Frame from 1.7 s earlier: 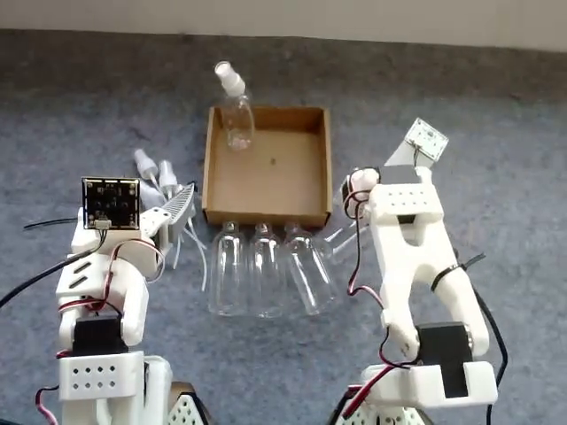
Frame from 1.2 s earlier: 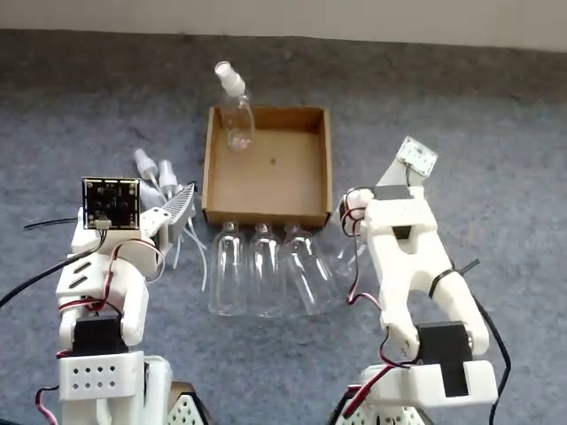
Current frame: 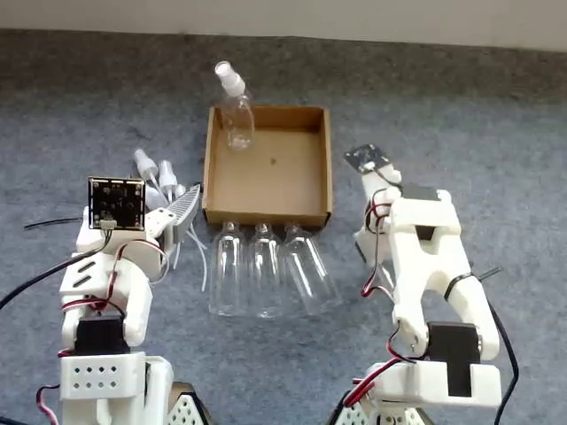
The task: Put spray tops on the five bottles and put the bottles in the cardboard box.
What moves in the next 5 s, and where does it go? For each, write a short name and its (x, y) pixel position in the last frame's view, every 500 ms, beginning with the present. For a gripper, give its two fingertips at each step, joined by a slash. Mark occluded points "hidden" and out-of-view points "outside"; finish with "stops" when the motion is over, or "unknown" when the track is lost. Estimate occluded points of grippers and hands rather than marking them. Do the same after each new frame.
clear plastic bottle: (377, 246) (379, 247) (381, 248) (380, 251) (382, 257) (376, 261) (364, 262) (358, 264) stops
white spray top: (161, 208) (161, 208) (161, 208) (161, 208) (161, 208) (161, 208) (161, 208) (162, 208) (162, 210) (150, 228) (118, 242)
left gripper: (136, 182)/(200, 183) (136, 182)/(200, 183) (136, 182)/(200, 183) (136, 182)/(200, 183) (136, 182)/(200, 183) (116, 185)/(173, 185) (86, 189)/(132, 188) (101, 197)/(135, 188) (126, 204)/(149, 189) (126, 211)/(147, 200) (102, 213)/(123, 206)
right gripper: (364, 254)/(400, 236) (360, 248)/(400, 230) (358, 243)/(401, 227) (358, 247)/(397, 231) (361, 252)/(396, 237) (354, 259)/(390, 242) (340, 266)/(380, 247) (334, 271)/(376, 250) (332, 273)/(375, 251) (332, 274)/(374, 252) (331, 277)/(373, 254)

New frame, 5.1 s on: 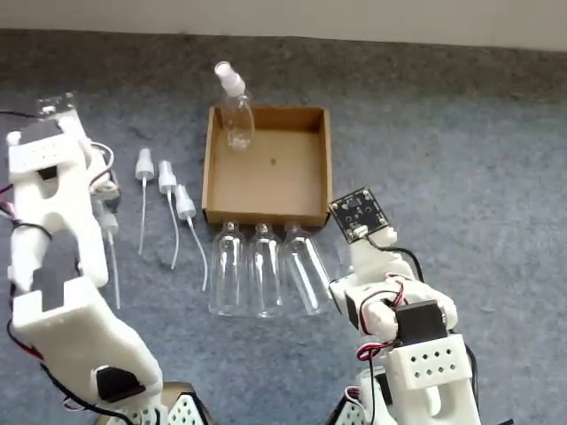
clear plastic bottle: (355, 267) (337, 264) (308, 256) (300, 254) (291, 252) (283, 250) (288, 244) (297, 239) (299, 243) (300, 242) (298, 236)
white spray top: (112, 242) (82, 221) (129, 226) (175, 194) (221, 163) (268, 131) (278, 140) (283, 174) (289, 200) (290, 204) (293, 193)
left gripper: (96, 212)/(117, 205) (67, 179)/(92, 174) (117, 166)/(145, 164) (167, 139)/(197, 140) (218, 112)/(248, 116) (268, 84)/(299, 92) (274, 97)/(304, 105) (275, 137)/(301, 144) (280, 166)/(307, 175) (278, 175)/(307, 189) (260, 139)/(296, 155)
right gripper: (331, 278)/(373, 254) (316, 278)/(353, 251) (288, 251)/(325, 230) (274, 249)/(309, 223) (260, 246)/(294, 216) (245, 244)/(278, 209) (257, 241)/(291, 205) (267, 228)/(298, 196) (273, 241)/(304, 202) (276, 240)/(307, 203) (267, 220)/(310, 195)

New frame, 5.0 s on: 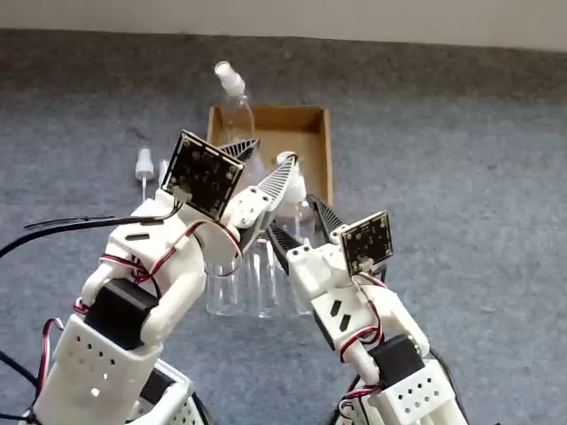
clear plastic bottle: (298, 236) (298, 236) (298, 236) (298, 236) (297, 235) (296, 230) (298, 196) (277, 170) (241, 149) (237, 166) (234, 182)
white spray top: (293, 193) (293, 193) (294, 194) (296, 192) (294, 191) (292, 186) (295, 152) (274, 128) (236, 112) (231, 126) (227, 141)
left gripper: (260, 139)/(296, 155) (268, 133)/(303, 148) (278, 159)/(312, 170) (277, 141)/(312, 153) (273, 132)/(302, 140) (250, 151)/(276, 159) (157, 177)/(186, 181) (113, 192)/(145, 193) (103, 198)/(136, 199) (139, 203)/(182, 212) (175, 208)/(228, 226)
right gripper: (267, 220)/(310, 195) (265, 217)/(310, 195) (268, 226)/(310, 195) (267, 221)/(310, 194) (266, 212)/(309, 195) (265, 207)/(308, 191) (268, 172)/(315, 160) (249, 148)/(295, 137) (215, 129)/(257, 120) (210, 147)/(252, 135) (206, 166)/(248, 150)

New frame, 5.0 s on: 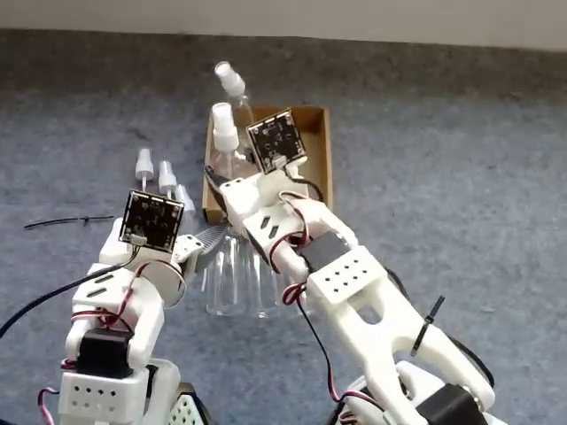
clear plastic bottle: (234, 182) (236, 185) (238, 188) (229, 198) (236, 191) (239, 161) (235, 151) (235, 149) (237, 148) stops
white spray top: (227, 141) (229, 143) (232, 145) (223, 155) (229, 149) (235, 126) (230, 118) (229, 116) (232, 115) (238, 116) (241, 118)
left gripper: (175, 208)/(228, 226) (176, 206)/(227, 222) (177, 204)/(226, 218) (185, 213)/(231, 232) (181, 206)/(230, 221) (148, 200)/(201, 204) (142, 198)/(195, 200) stops
right gripper: (206, 166)/(248, 150) (209, 169)/(252, 152) (212, 172)/(255, 154) (198, 179)/(243, 160) (201, 172)/(249, 155) (213, 140)/(256, 131) (210, 132)/(252, 123) (211, 130)/(252, 121) (214, 128)/(255, 121) (218, 131)/(260, 121) (220, 133)/(264, 119)

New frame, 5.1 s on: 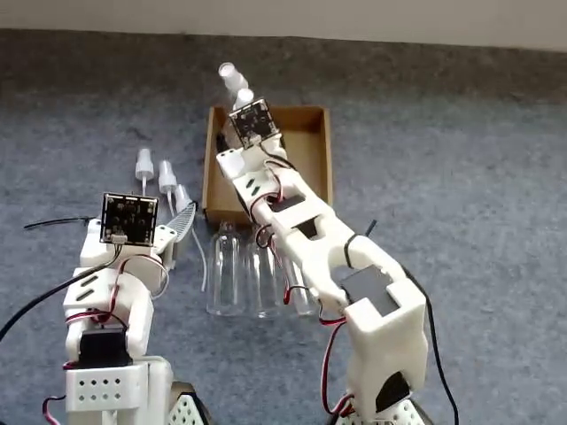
right gripper: (220, 133)/(265, 119) (221, 133)/(283, 109) (218, 122)/(282, 98) (211, 96)/(277, 72) (230, 137)/(292, 115) (257, 194)/(312, 175) (283, 251)/(332, 236) (317, 269)/(368, 252) (350, 287)/(403, 269) (371, 278)/(423, 263) (390, 261)/(439, 252)

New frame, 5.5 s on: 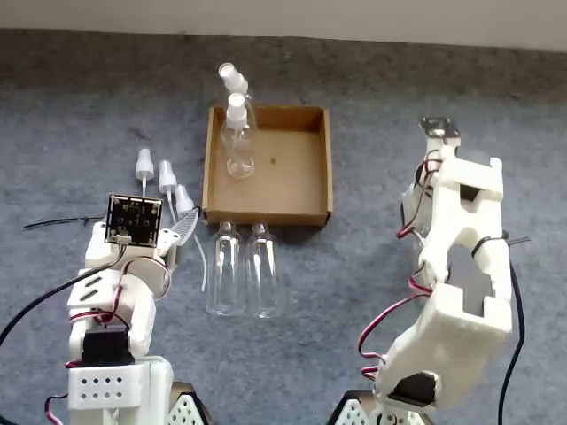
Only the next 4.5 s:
clear plastic bottle: (429, 264) (430, 253) (439, 215) (433, 185) (395, 197) (297, 183) (244, 195) (229, 214) (245, 238) (363, 333)
clear plastic bottle: (227, 271) (227, 271) (227, 271) (227, 271) (227, 271) (227, 271) (227, 271) (227, 271) (224, 271) (210, 271)
clear plastic bottle: (264, 273) (264, 273) (264, 273) (264, 273) (264, 273) (264, 273) (264, 273) (264, 273) (262, 273) (252, 274)
left gripper: (148, 202)/(200, 207) (148, 202)/(200, 207) (148, 202)/(200, 207) (144, 204)/(199, 211) (135, 211)/(195, 222) (153, 210)/(223, 231) (154, 206)/(224, 234) (177, 207)/(242, 255) (169, 204)/(240, 237) (168, 204)/(243, 233)
right gripper: (408, 245)/(455, 242) (409, 232)/(450, 228) (419, 187)/(459, 187) (411, 151)/(454, 152) (369, 152)/(416, 149) (268, 158)/(317, 145) (211, 172)/(257, 154) (200, 200)/(244, 175) (248, 205)/(282, 182) (396, 205)/(434, 185)

